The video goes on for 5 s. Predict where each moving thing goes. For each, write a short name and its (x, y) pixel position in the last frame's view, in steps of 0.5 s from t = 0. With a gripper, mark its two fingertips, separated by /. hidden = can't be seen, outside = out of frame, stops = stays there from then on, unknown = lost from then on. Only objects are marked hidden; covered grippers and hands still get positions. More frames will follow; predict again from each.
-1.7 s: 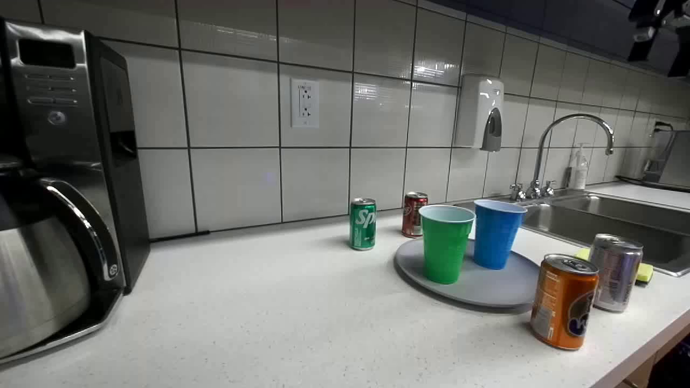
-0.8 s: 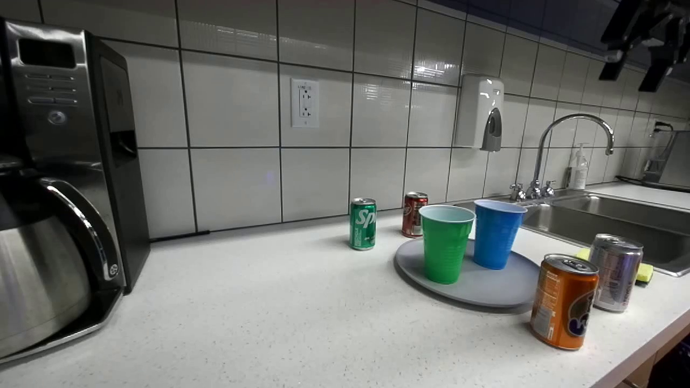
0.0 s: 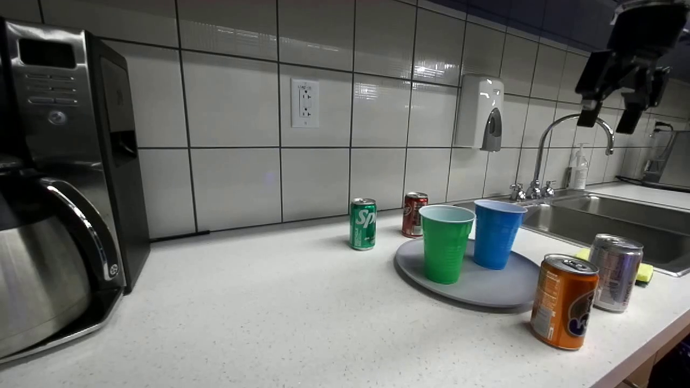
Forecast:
blue plastic cup: (497, 234) (497, 234) (497, 234) (497, 234) (497, 234) (497, 234) (497, 234) (496, 227) (495, 213) (494, 199) (509, 194)
gripper: (621, 133)/(588, 128) (599, 153)/(568, 151) (567, 171)/(537, 172) (543, 185)/(513, 186) (530, 196)/(500, 197) (524, 208)/(494, 210) (524, 216)/(498, 219) (513, 221)/(504, 222) (506, 214)/(504, 215) (504, 190)/(503, 190) (533, 183)/(532, 183)

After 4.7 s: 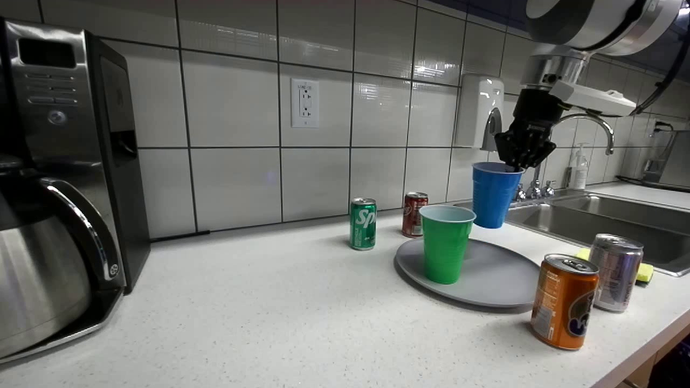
blue plastic cup: (494, 194) (516, 194) (538, 193) (550, 195) (543, 203) (542, 216) (544, 223) stops
gripper: (510, 185)/(509, 185) (545, 184)/(544, 184) (571, 185)/(569, 185) (569, 187)/(567, 186) (561, 197)/(560, 197) (560, 209)/(559, 209) (563, 213)/(553, 212) (570, 202)/(543, 198) (571, 182)/(539, 176) (555, 174)/(524, 168) (521, 179)/(492, 173)

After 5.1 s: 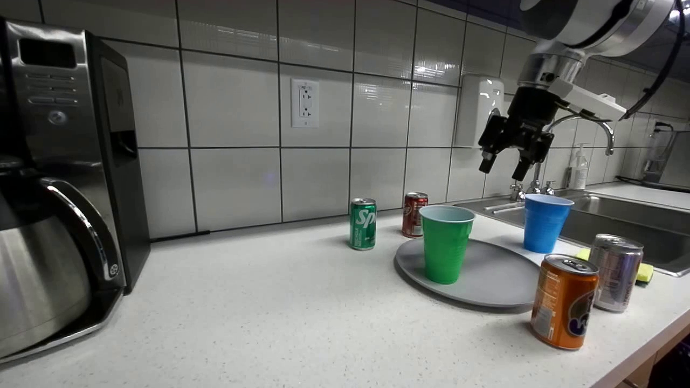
green plastic cup: (445, 244) (445, 244) (445, 244) (445, 244) (445, 244) (445, 244) (447, 243) (451, 242) (458, 233) (467, 214) (486, 206)
gripper: (516, 179)/(487, 174) (489, 185)/(461, 181) (481, 197)/(455, 194) (491, 211)/(467, 210) (492, 221)/(470, 224) (484, 219)/(464, 224) (476, 222)/(461, 226) (470, 228)/(468, 228) (469, 223)/(468, 223) (483, 202)/(482, 202) (503, 194)/(502, 195)

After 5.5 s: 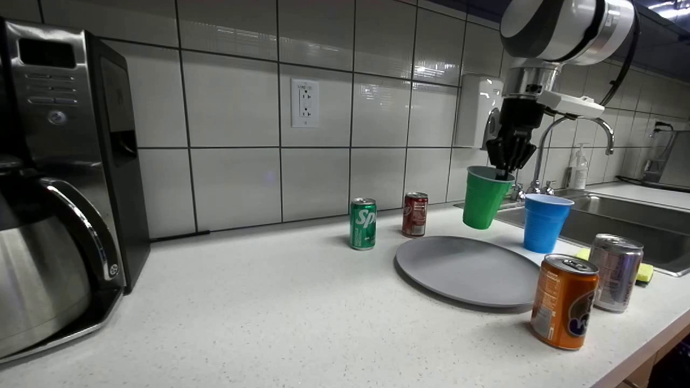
green plastic cup: (484, 197) (473, 195) (471, 199) (473, 204) (474, 210) stops
gripper: (502, 187)/(500, 187) (490, 186)/(488, 186) (487, 191)/(486, 191) (488, 194)/(486, 194) (498, 192)/(481, 193) (503, 186)/(478, 187) (498, 179)/(473, 178) (483, 177)/(458, 176) (467, 179)/(443, 178) (455, 185)/(431, 185) (446, 191)/(423, 193)

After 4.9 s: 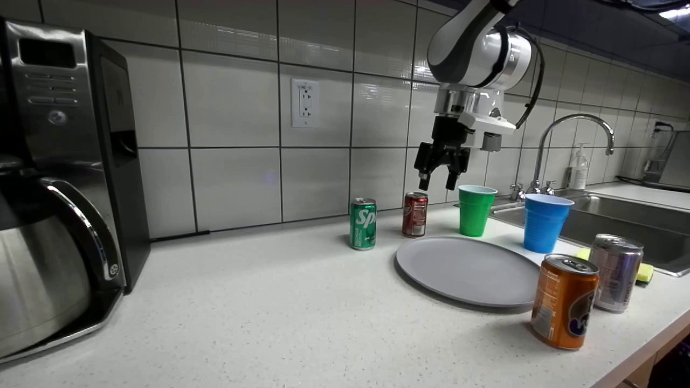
red soda can: (415, 214) (415, 214) (415, 214) (415, 214) (416, 214) (416, 214) (416, 209) (423, 207) (436, 214) (449, 222) (454, 231)
gripper: (449, 190)/(425, 191) (440, 193)/(418, 197) (433, 198)/(412, 203) (426, 201)/(405, 207) (419, 205)/(406, 209) (419, 205)/(405, 208) (418, 199)/(404, 203) (424, 197)/(410, 201) (439, 202)/(424, 205) (451, 211)/(436, 215) (455, 213)/(437, 217)

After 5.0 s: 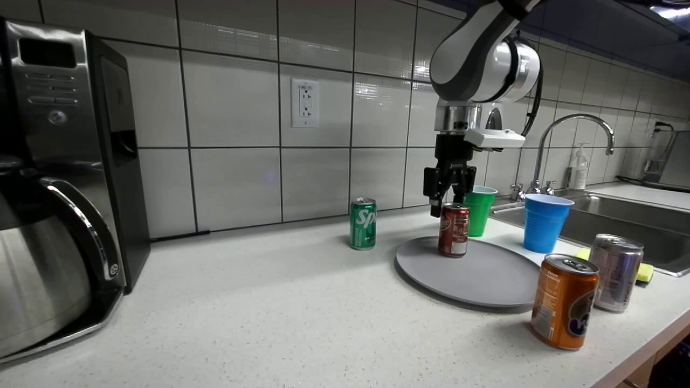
gripper: (455, 213)/(437, 217) (457, 200)/(434, 205) (451, 189)/(428, 194) (435, 188)/(412, 193) (417, 190)/(394, 195) (406, 196)/(384, 202) (393, 201)/(370, 209) (386, 206)/(365, 215) (382, 209)/(360, 218) (377, 210)/(356, 219) (370, 215)/(356, 222)

